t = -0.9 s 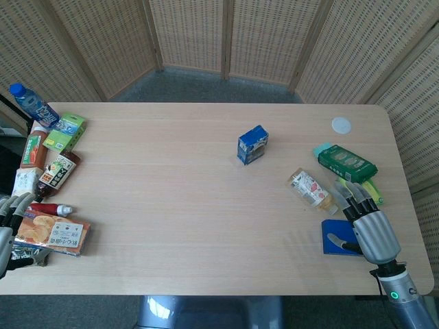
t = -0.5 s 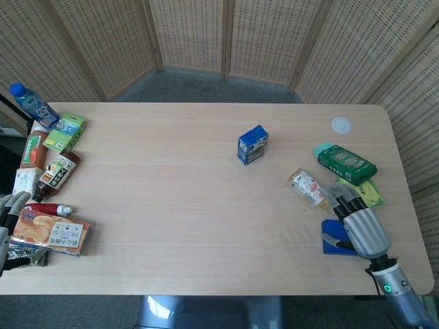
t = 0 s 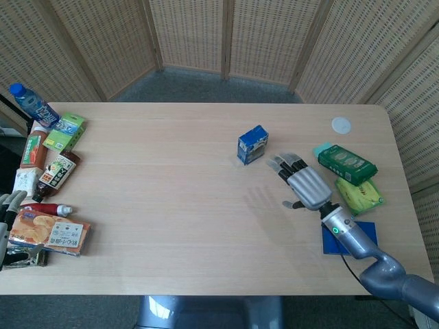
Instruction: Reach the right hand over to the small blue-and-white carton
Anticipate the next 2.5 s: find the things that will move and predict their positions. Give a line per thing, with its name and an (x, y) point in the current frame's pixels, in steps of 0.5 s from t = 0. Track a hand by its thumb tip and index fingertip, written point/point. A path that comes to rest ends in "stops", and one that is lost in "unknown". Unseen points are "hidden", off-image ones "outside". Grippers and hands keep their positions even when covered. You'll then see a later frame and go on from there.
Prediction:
right robot hand: (283, 203)/(267, 161) (264, 179)/(245, 139) (256, 166)/(238, 129) (258, 162)/(241, 127) (255, 161)/(246, 140) (255, 159)/(247, 139)

